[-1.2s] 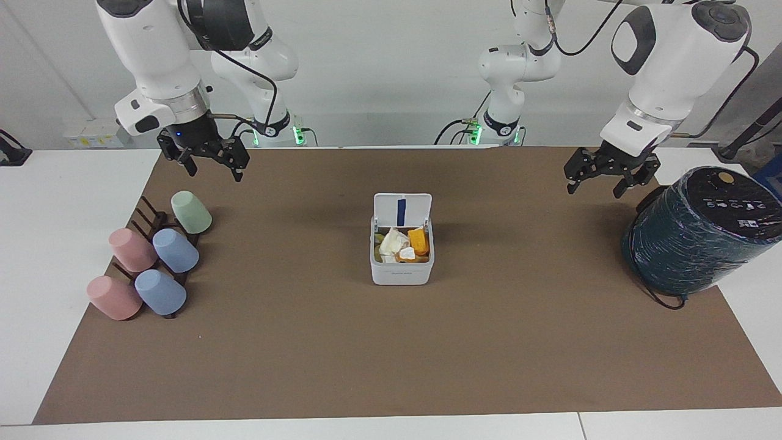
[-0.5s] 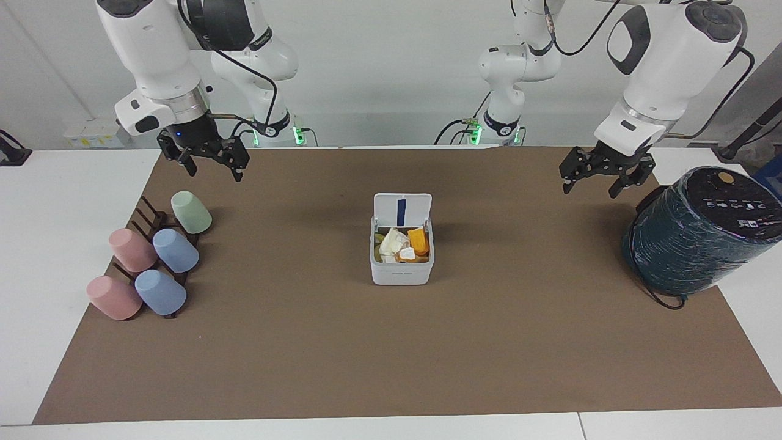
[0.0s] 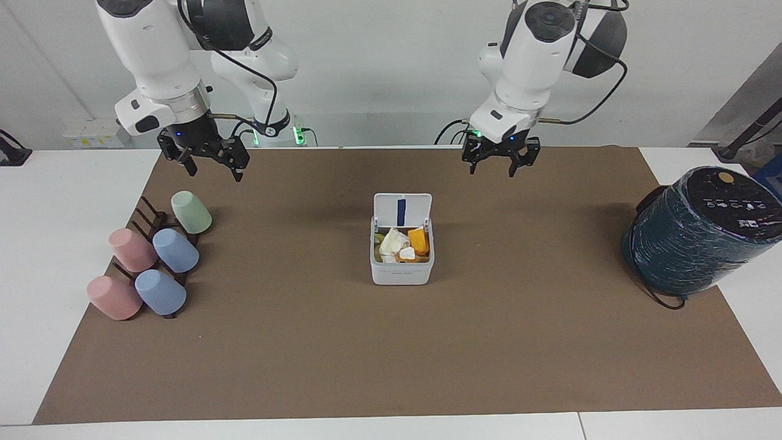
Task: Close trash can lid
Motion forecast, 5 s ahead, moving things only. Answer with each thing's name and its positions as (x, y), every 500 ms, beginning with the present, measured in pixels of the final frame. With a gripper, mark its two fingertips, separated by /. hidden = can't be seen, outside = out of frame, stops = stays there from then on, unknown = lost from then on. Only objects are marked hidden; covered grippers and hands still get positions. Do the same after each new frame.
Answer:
white trash can lid: (402, 210) (402, 210) (402, 211) (402, 218) (401, 236) stops
right gripper: (472, 174)/(511, 176) (429, 171)/(442, 171) (404, 185)/(415, 185) (398, 208)/(407, 208) (397, 244)/(402, 244) (396, 249)/(401, 250) (402, 246)/(408, 246) (466, 233)/(479, 233) (547, 215)/(578, 215) (578, 203)/(623, 201) (583, 199)/(631, 197)

